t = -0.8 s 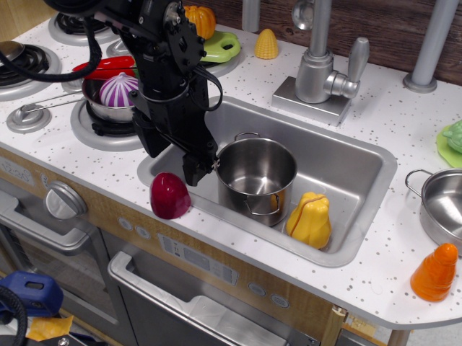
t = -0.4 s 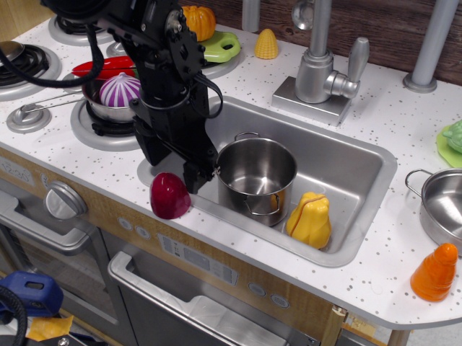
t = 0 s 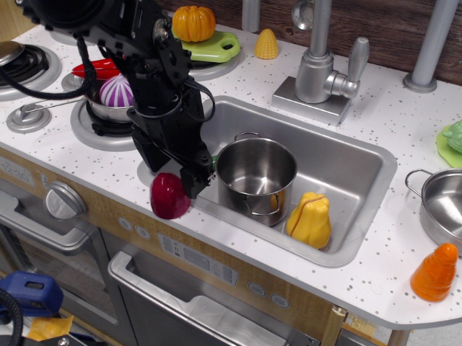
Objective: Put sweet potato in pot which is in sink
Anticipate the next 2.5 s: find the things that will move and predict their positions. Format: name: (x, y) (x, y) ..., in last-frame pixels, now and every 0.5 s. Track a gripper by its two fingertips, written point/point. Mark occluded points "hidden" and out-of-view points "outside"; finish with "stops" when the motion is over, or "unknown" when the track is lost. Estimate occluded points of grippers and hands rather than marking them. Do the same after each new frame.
dark red sweet potato: (170, 196) (170, 196) (169, 199) (174, 189) (209, 161) (244, 147)
black robot gripper: (154, 171)/(192, 197) (148, 183)/(186, 211) (148, 196)/(183, 221) (155, 187)/(187, 210) (191, 156)/(223, 180) (227, 140)/(260, 167)

